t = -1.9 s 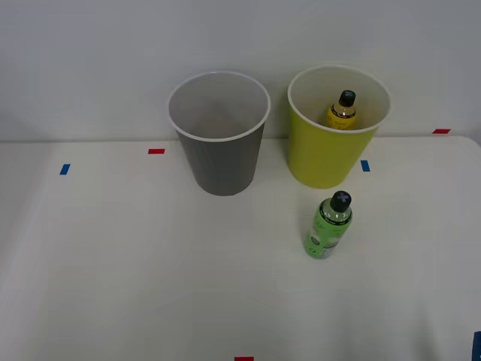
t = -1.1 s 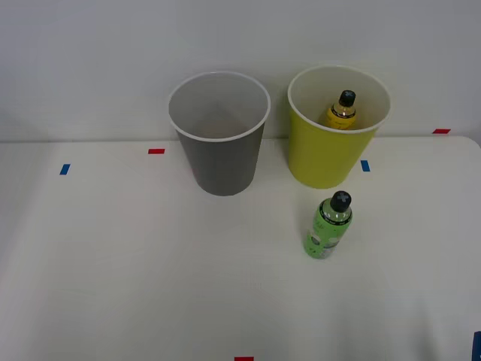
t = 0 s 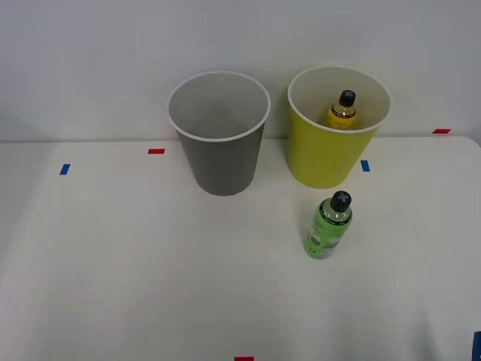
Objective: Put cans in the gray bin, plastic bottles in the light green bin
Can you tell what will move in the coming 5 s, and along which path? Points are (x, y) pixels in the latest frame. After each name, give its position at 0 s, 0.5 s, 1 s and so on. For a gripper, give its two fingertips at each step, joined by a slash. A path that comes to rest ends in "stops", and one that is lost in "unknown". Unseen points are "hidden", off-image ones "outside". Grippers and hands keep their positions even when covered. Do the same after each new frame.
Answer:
robot's right gripper: outside outside (444, 337)/outside (429, 325)/outside (426, 322)/outside (379, 298)/(427, 290) (333, 264)/(377, 252) (306, 234)/(348, 222) (301, 220)/(342, 210) (303, 218)/(343, 207) (325, 212)/(334, 209)

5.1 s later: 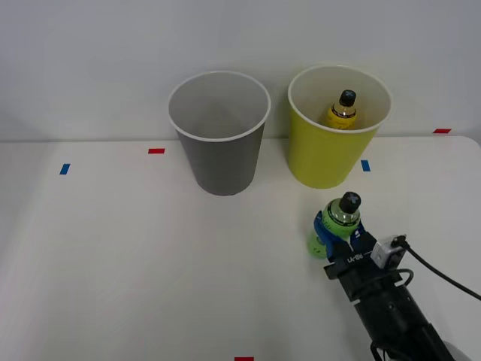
green-label plastic bottle: (334, 226) (339, 229) (342, 184) (355, 117) (360, 62) (354, 37) (345, 46) (335, 80) (324, 114) (332, 130) (343, 138)
robot's right gripper: (326, 211)/(334, 209) (331, 216)/(339, 214) (332, 171)/(340, 169) (347, 97)/(353, 98) (356, 33)/(362, 35) (352, 12)/(358, 15) (342, 20)/(349, 22) (337, 25)/(345, 27) (321, 22)/(360, 29) (321, 21)/(362, 29) (323, 19)/(364, 27)

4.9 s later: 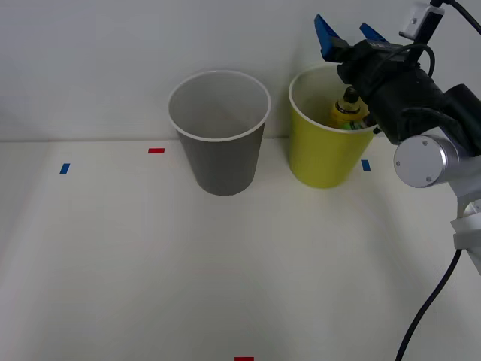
robot's right gripper: (322, 21)/(363, 28) (332, 19)/(373, 27) (370, 63)/(408, 73) (390, 112)/(430, 121) (398, 176)/(447, 180) (403, 230)/(457, 233) (409, 274)/(467, 276) (413, 294)/(473, 301) (440, 315)/outside (460, 332)/outside (448, 352)/outside

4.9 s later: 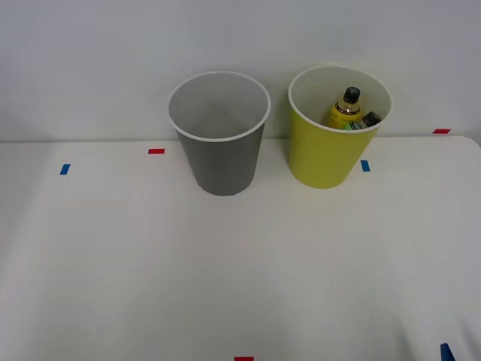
robot's right gripper: (449, 352)/outside (453, 352)/outside (459, 343)/outside (466, 352)/outside (469, 352)/outside (475, 350)/outside (479, 348)/outside (476, 350)/outside (452, 359)/outside (433, 356)/outside (435, 356)/outside

